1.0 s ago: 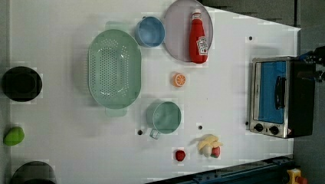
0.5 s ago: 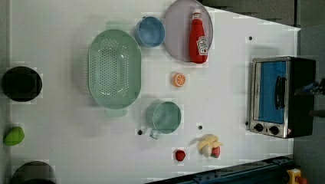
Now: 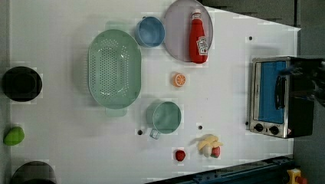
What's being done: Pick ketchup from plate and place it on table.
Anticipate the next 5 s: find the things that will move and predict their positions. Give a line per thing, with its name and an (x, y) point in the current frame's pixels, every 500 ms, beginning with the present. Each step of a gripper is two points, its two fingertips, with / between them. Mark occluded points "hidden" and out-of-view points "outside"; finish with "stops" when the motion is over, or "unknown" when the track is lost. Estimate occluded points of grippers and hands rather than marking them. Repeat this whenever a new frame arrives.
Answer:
red ketchup bottle: (198, 38) (198, 38) (198, 38) (198, 38) (198, 38) (198, 36) (198, 35) (202, 34) (240, 35) (278, 37) (268, 64)
black robot gripper: (279, 73)/(293, 95) (238, 69)/(255, 83) (224, 59)/(241, 68) (209, 42)/(226, 47) (193, 40)/(208, 44) (191, 39)/(205, 42) (189, 38)/(203, 41) (191, 37)/(204, 40) (227, 38)/(239, 41) (264, 39)/(275, 42) (254, 65)/(265, 68)

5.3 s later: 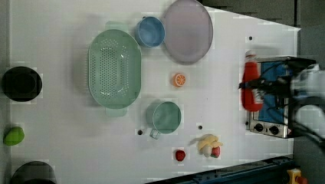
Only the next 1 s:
red ketchup bottle: (251, 84) (228, 96) (212, 96)
black robot gripper: (239, 85)/(250, 88) (217, 98)/(229, 99) (211, 96)/(224, 101)

